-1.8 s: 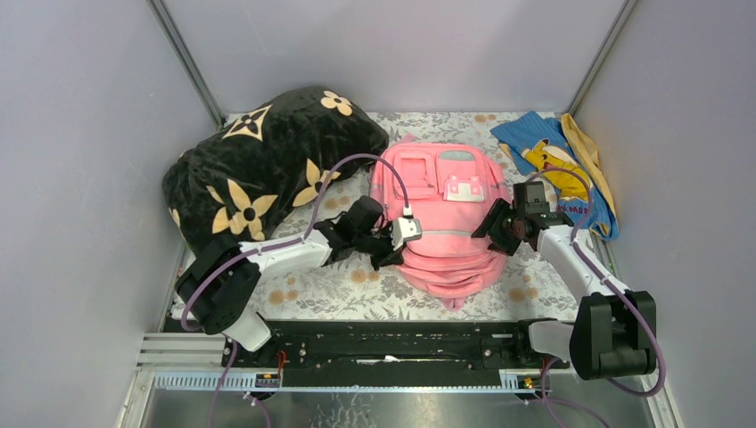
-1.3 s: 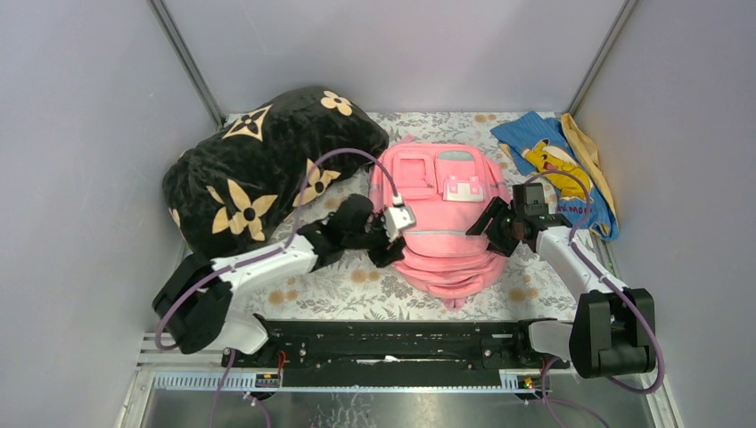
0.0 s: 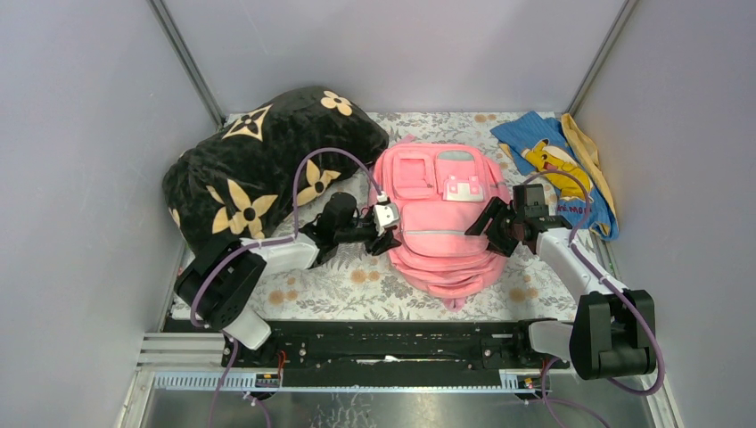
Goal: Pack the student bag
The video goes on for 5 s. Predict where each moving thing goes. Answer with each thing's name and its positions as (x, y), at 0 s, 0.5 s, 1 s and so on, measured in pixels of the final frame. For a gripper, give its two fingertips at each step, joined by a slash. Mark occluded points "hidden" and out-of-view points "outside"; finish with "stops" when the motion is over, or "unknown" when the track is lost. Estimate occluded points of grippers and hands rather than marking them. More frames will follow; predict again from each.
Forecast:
pink backpack: (441, 218) (441, 218) (439, 218) (424, 230) (419, 233) (418, 231) (417, 231) (417, 230) (417, 226) (419, 214) (437, 210)
robot's left gripper: (399, 229)/(403, 244) (404, 236)/(404, 236) (406, 253)/(406, 253) (436, 285)/(436, 285) (435, 269)/(448, 286) (411, 268)/(431, 269) (408, 267)/(428, 261) (410, 264)/(417, 261) (405, 256)/(405, 256) (387, 225)/(387, 225) (388, 187)/(404, 189)
robot's right gripper: (466, 232)/(484, 246) (466, 233)/(483, 246) (465, 233)/(481, 247) (466, 225)/(481, 240) (474, 233)/(493, 246) (452, 258)/(474, 262) (441, 279)/(458, 279) (441, 287)/(452, 287) (442, 285)/(442, 285) (443, 260)/(443, 260) (434, 256)/(434, 256)

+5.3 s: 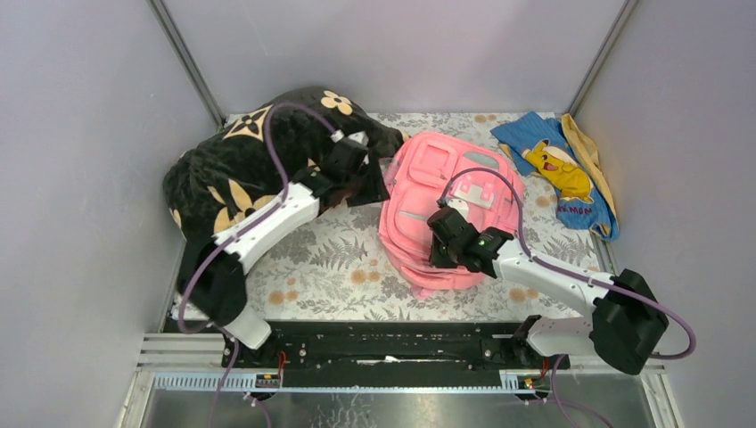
pink backpack: (450, 210) (451, 210) (451, 210) (447, 208) (432, 202) (430, 199) (435, 203) (447, 212) (456, 219) stops
robot's left gripper: (372, 200)/(389, 196) (395, 240)/(411, 228) (407, 236)/(415, 229) (394, 217)/(394, 217) (378, 204)/(378, 204) (378, 202)/(378, 202) (421, 238)/(442, 232) (395, 180)/(406, 176) (367, 198)/(380, 193) (355, 206)/(367, 200) (358, 210)/(370, 203)
robot's right gripper: (431, 259)/(431, 259) (429, 259)/(429, 259) (429, 258)/(429, 258) (441, 255)/(441, 255) (454, 239)/(454, 239) (452, 230)/(474, 231) (477, 227)/(503, 236) (471, 221)/(494, 228) (419, 208)/(437, 206) (400, 208)/(413, 205) (399, 212)/(409, 208)

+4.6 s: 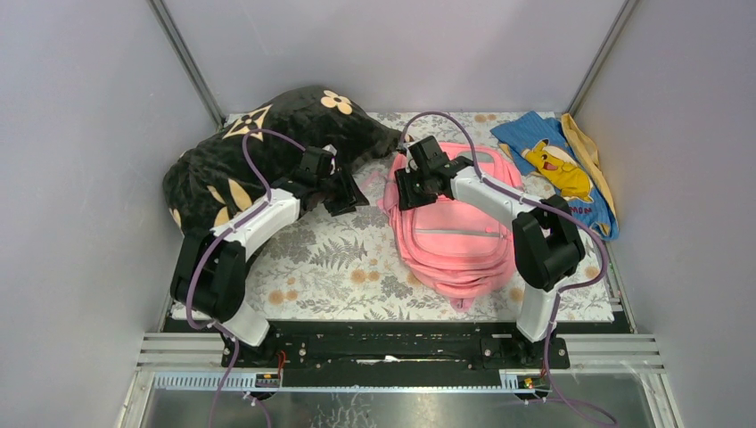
robot's left gripper: (356, 208)/(368, 201) (360, 210)/(371, 204) (377, 197)/(390, 190) (393, 200)/(405, 193) (396, 199)/(408, 192) (397, 201)/(409, 195) (398, 202)/(409, 196) (398, 203)/(409, 197) (407, 201)/(407, 201) stops
robot's right gripper: (400, 208)/(411, 205) (402, 211)/(407, 209) (407, 211)/(407, 211) (401, 218)/(410, 217) (406, 211)/(412, 213) (403, 211)/(410, 214) (404, 214)/(409, 216) (405, 216)/(408, 217) (411, 219)/(411, 219) (417, 225)/(418, 225) (419, 239)/(419, 239)

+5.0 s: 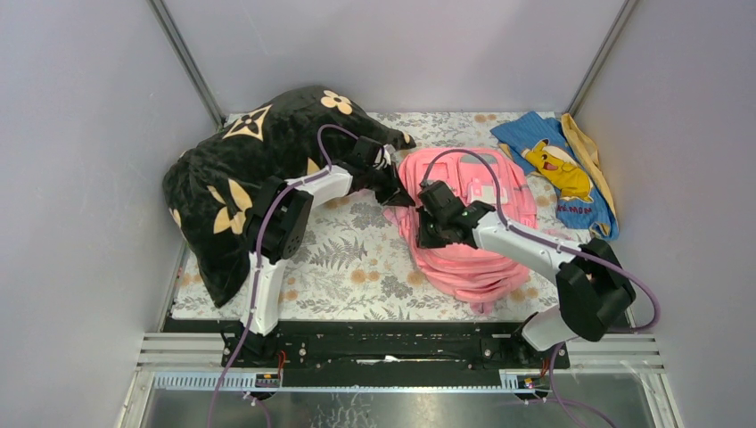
pink backpack: (467, 223) (464, 217) (459, 209) (458, 208) (457, 208) (457, 207) (457, 207) (458, 205) stops
robot's left gripper: (411, 201)/(411, 201) (408, 194)/(408, 194) (384, 175)/(393, 170) (382, 208)/(394, 205) (390, 218)/(397, 216) (396, 230)/(400, 229) (396, 230)/(400, 229) (398, 232)/(402, 230) stops
robot's right gripper: (419, 245)/(419, 245) (426, 259)/(426, 259) (433, 282)/(449, 280) (407, 261)/(424, 263) (400, 244)/(415, 247) (398, 246)/(412, 250) (396, 244)/(407, 247) (396, 238)/(412, 242) (392, 236)/(412, 241) stops

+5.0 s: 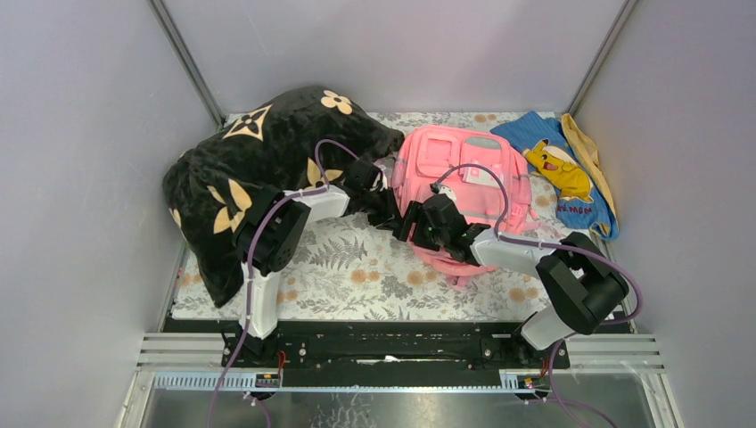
robot's left gripper: (402, 228)/(406, 227) (403, 229)/(406, 228) (403, 227)/(407, 225) (403, 226)/(406, 225) (394, 216)/(401, 213) (403, 213)/(414, 208) (416, 213)/(416, 213) (401, 204)/(401, 204) (384, 181)/(395, 177) (404, 226)/(421, 222) (410, 232)/(422, 226)
robot's right gripper: (395, 232)/(415, 238) (397, 232)/(411, 235) (399, 228)/(414, 231) (405, 228)/(409, 229) (408, 227)/(408, 227) (410, 228)/(410, 228) (419, 234)/(419, 234) (432, 250)/(432, 250) (443, 254)/(443, 254) stops

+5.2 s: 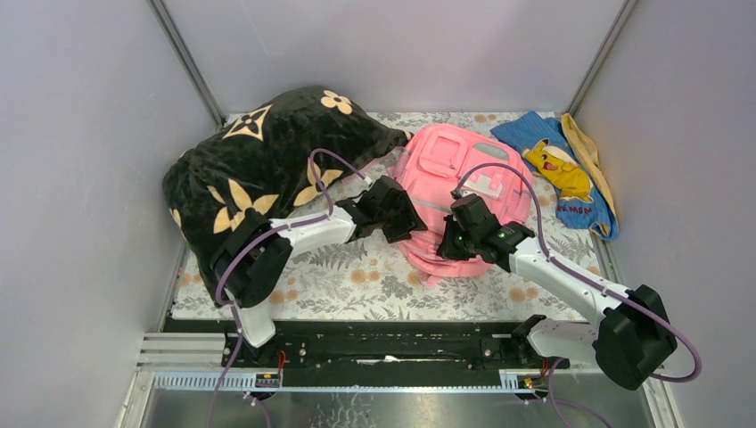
pink backpack: (459, 200) (454, 200) (439, 201) (432, 200) (427, 200) (437, 206) (452, 213) (443, 209) (460, 212) (467, 213) (467, 213)
robot's left gripper: (410, 235)/(425, 227) (416, 231)/(416, 231) (377, 204)/(377, 204) (371, 202)/(371, 202) (369, 201)/(369, 201) (391, 215)/(391, 215) (431, 239)/(451, 241) (374, 199)/(390, 195) (408, 231)/(423, 230) (379, 211)/(396, 202) (403, 213)/(405, 212)
robot's right gripper: (438, 253)/(438, 253) (441, 255)/(441, 255) (450, 254)/(450, 254) (463, 241)/(463, 241) (476, 229)/(476, 229) (499, 236)/(515, 246) (495, 218)/(517, 229) (468, 190)/(491, 200) (452, 227)/(472, 232) (445, 222)/(464, 226) (424, 251)/(442, 254)

